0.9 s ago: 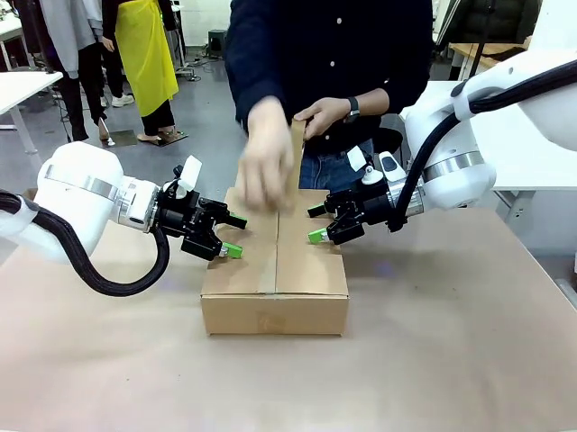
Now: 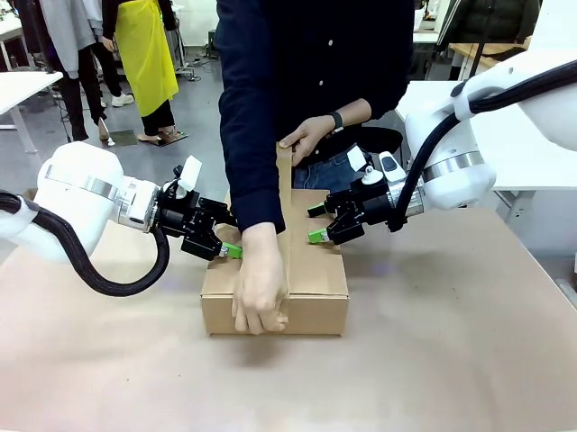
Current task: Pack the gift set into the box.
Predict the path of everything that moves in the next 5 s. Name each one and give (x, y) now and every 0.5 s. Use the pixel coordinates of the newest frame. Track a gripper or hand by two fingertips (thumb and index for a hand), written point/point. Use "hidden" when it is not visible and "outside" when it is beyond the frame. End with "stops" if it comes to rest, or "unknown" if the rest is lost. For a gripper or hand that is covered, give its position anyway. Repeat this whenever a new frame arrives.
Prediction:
brown packing tape strip: (281, 230) (279, 236) (278, 238) (277, 241) (277, 245) (276, 250) (276, 254) stops
hand on the left: (287, 320)/(279, 329) (300, 320)/(279, 323) (304, 283)/(284, 300) (307, 246)/(289, 277) (307, 206)/(291, 245) (303, 174)/(292, 211) (283, 174)/(277, 202) (260, 190)/(255, 207) outside outside outside
hand on the right: (280, 145)/(293, 165) (279, 148)/(292, 167) (278, 152)/(292, 170) (278, 156)/(291, 173) (279, 163)/(292, 180) (284, 171)/(294, 187) (291, 174)/(301, 188) (299, 177)/(311, 191) (316, 192)/(323, 207) stops
robot's left gripper: (242, 255)/(247, 226) (242, 255)/(247, 226) (242, 255)/(247, 226) (242, 255)/(247, 226) (242, 255)/(247, 226) (242, 255)/(247, 226) (242, 255)/(247, 226) (242, 255)/(247, 226) (200, 217)/(208, 185) (46, 193)/(54, 166) (65, 181)/(75, 148)
robot's right gripper: (309, 215)/(309, 237) (309, 215)/(309, 237) (309, 215)/(309, 237) (309, 215)/(309, 237) (309, 215)/(309, 237) (309, 215)/(309, 237) (309, 215)/(309, 237) (309, 215)/(309, 237) (328, 194)/(332, 217) (460, 165)/(465, 189) (423, 162)/(430, 188)

